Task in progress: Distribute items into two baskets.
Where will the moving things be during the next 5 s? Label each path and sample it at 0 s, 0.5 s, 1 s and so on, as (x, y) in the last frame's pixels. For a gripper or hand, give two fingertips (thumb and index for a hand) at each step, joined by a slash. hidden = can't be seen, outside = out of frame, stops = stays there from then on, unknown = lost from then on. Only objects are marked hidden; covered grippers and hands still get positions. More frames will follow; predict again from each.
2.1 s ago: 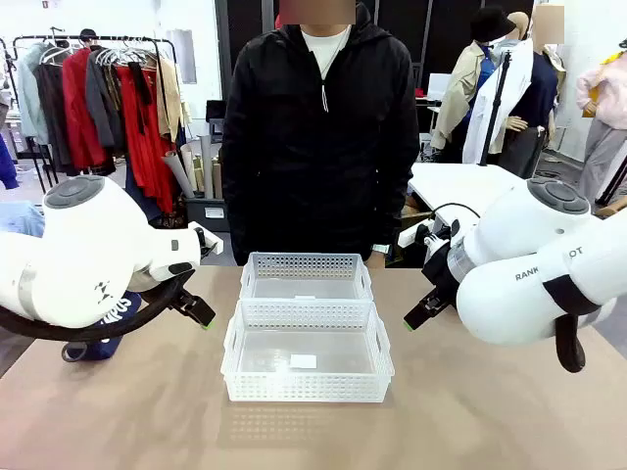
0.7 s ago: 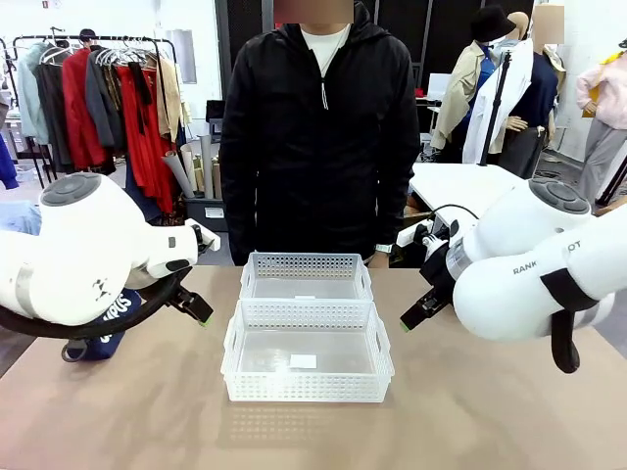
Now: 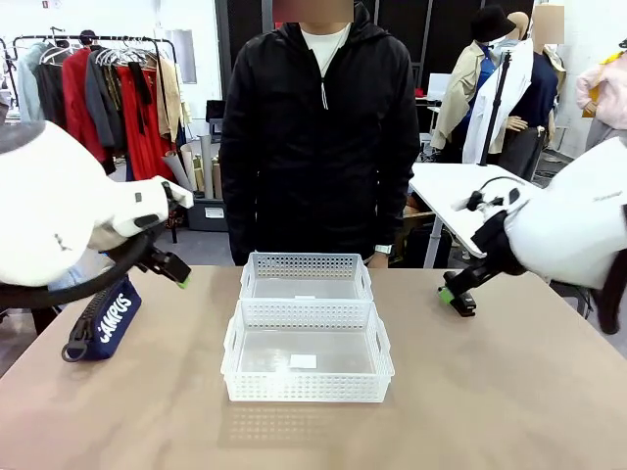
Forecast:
hand on the left: outside outside outside outside (176, 223)/(146, 219) (174, 242)/(141, 243) (170, 252)/(137, 256) (167, 253)/(134, 259) (164, 255)/(131, 261) (164, 256)/(130, 263) (167, 254)/(133, 258)
robot's left gripper: (186, 284)/(151, 268) (127, 253)/(93, 241) (65, 229)/(38, 224) (24, 227)/outside (15, 230)/outside (15, 227)/outside (14, 227)/outside (14, 227)/outside (14, 228)/outside (21, 229)/outside (72, 233)/(45, 231)
robot's right gripper: (471, 284)/(442, 299) (519, 254)/(493, 264) (561, 247)/(543, 250) (611, 255)/(598, 253) (604, 239)/(599, 238) (604, 237)/(599, 235) (606, 242)/(601, 240) stops

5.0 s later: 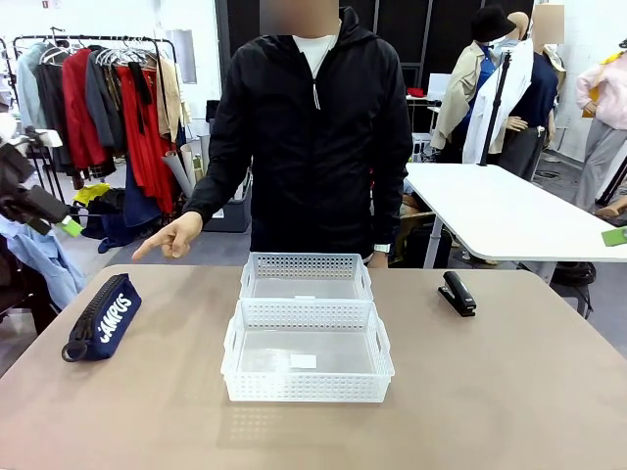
navy CAMPUS pencil case: (104, 318) (104, 318) (104, 318) (104, 318) (104, 318) (104, 318) (104, 318) (105, 319) (108, 320) (106, 318) (94, 286)
hand on the left: (167, 254)/(133, 258) (168, 253)/(135, 258) (171, 251)/(138, 256) (174, 249)/(141, 254) (176, 250)/(143, 255) (178, 251)/(145, 257) (179, 252)/(146, 258) (180, 251)/(148, 257) (181, 248)/(151, 254) (221, 249)/(205, 253) outside
robot's left gripper: (72, 233)/(45, 231) (96, 250)/(67, 245) (97, 261)/(65, 251) (97, 280)/(62, 274) (105, 304)/(71, 298) (121, 316)/(86, 310) (124, 321)/(91, 315) (116, 324)/(99, 320) (109, 323)/(106, 323) (109, 323)/(106, 322) (91, 295)/(88, 294)

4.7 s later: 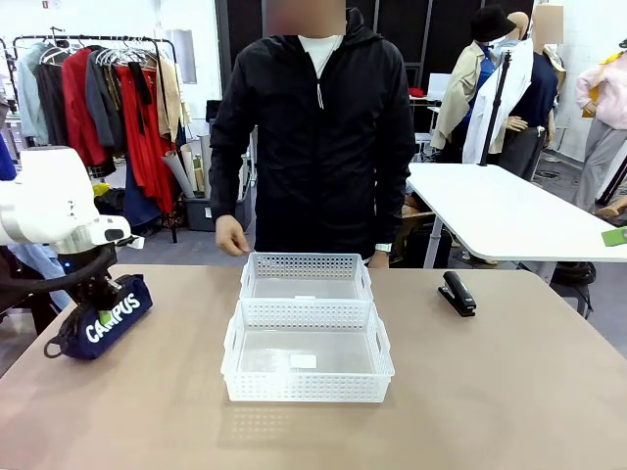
navy CAMPUS pencil case: (105, 317) (86, 264) (86, 235) (86, 236) (86, 237) (86, 237) (86, 237) (86, 237) (86, 237) (94, 232) (120, 224)
hand on the left: (247, 251)/(241, 254) outside outside outside outside (314, 201)/(307, 207) (317, 220)/(305, 229) (320, 238)/(304, 251) (320, 235)/(305, 249) (319, 228)/(305, 240) (321, 226)/(305, 237)
robot's left gripper: (104, 321)/(101, 320) (87, 266)/(84, 266) (83, 240)/(81, 239) (79, 241)/(77, 240) (80, 242)/(79, 241) (80, 242)/(79, 241) (80, 242)/(79, 241) (80, 242)/(79, 241) (80, 242)/(79, 241) (88, 237)/(87, 237) (113, 228)/(112, 227)

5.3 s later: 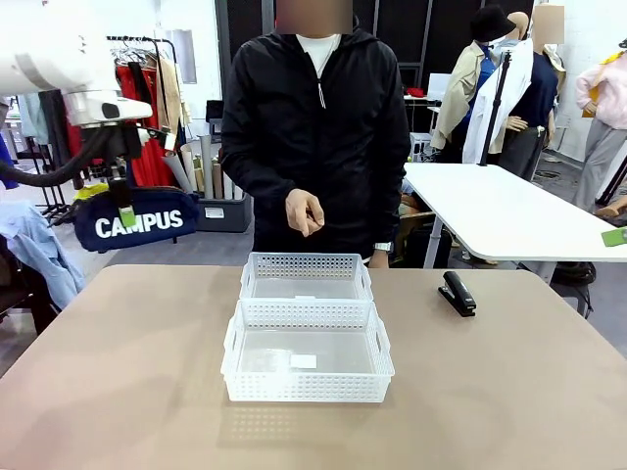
navy CAMPUS pencil case: (135, 218) (173, 221) (200, 228) (174, 229) (143, 225) (126, 220) stops
hand on the left: (321, 224)/(306, 236) (323, 224)/(308, 235) (322, 219)/(310, 229) (324, 213)/(307, 199) (325, 208)/(304, 174) (322, 206)/(302, 174) (321, 208)/(302, 176) (323, 210)/(305, 179) (324, 210)/(307, 180) (323, 208)/(307, 181) (321, 201)/(304, 179)
robot's left gripper: (134, 225)/(134, 224) (169, 227)/(169, 227) (192, 234)/(192, 233) (206, 248)/(207, 247) (132, 230)/(133, 229) (122, 230)/(123, 229) stops

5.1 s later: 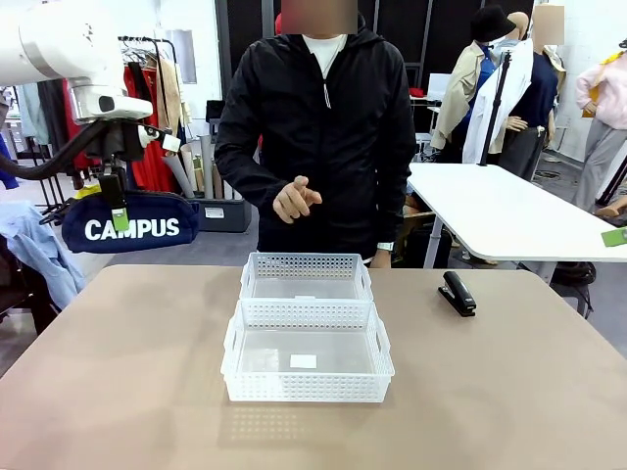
navy CAMPUS pencil case: (129, 222) (129, 222) (129, 222) (130, 222) (133, 228) (142, 249) (169, 287) (200, 296) (246, 300) (279, 308) (297, 319)
hand on the left: (320, 200)/(304, 179) (329, 245)/(309, 269) (330, 257)/(309, 290) (328, 256)/(308, 289) (327, 254)/(308, 286) (328, 254)/(309, 284) (331, 254)/(309, 286) stops
robot's left gripper: (123, 229)/(124, 229) (123, 229)/(124, 229) (123, 229)/(124, 229) (123, 229)/(124, 229) (124, 230)/(125, 229) (133, 255)/(133, 254) (159, 297)/(160, 295) (195, 303)/(196, 301) (242, 307)/(243, 305) (275, 313)/(276, 311) (291, 320)/(291, 317)

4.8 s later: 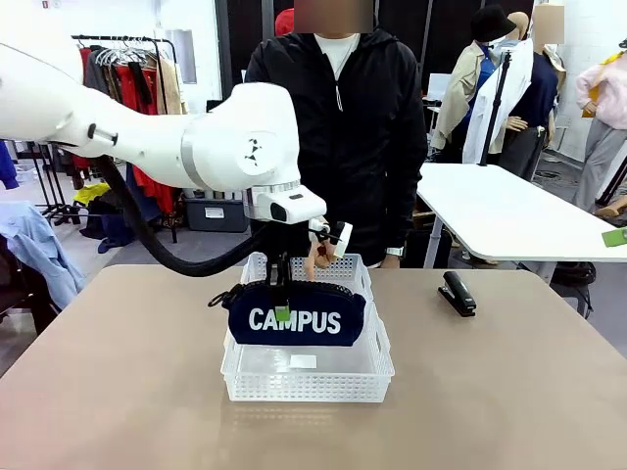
navy CAMPUS pencil case: (296, 313) (300, 328) (304, 342) (306, 354) stops
hand on the left: (333, 258)/(311, 289) (331, 254)/(309, 283) (330, 249)/(308, 278) (328, 246)/(308, 273) outside outside outside outside outside outside outside
robot's left gripper: (286, 317)/(287, 314) (295, 320)/(296, 318) (300, 335)/(301, 333) (298, 359)/(299, 357) (297, 360)/(297, 358) (299, 348)/(301, 335) (288, 320)/(294, 294) (281, 316)/(287, 290) (284, 316)/(289, 290) (284, 316)/(289, 290) (211, 243)/(201, 221)

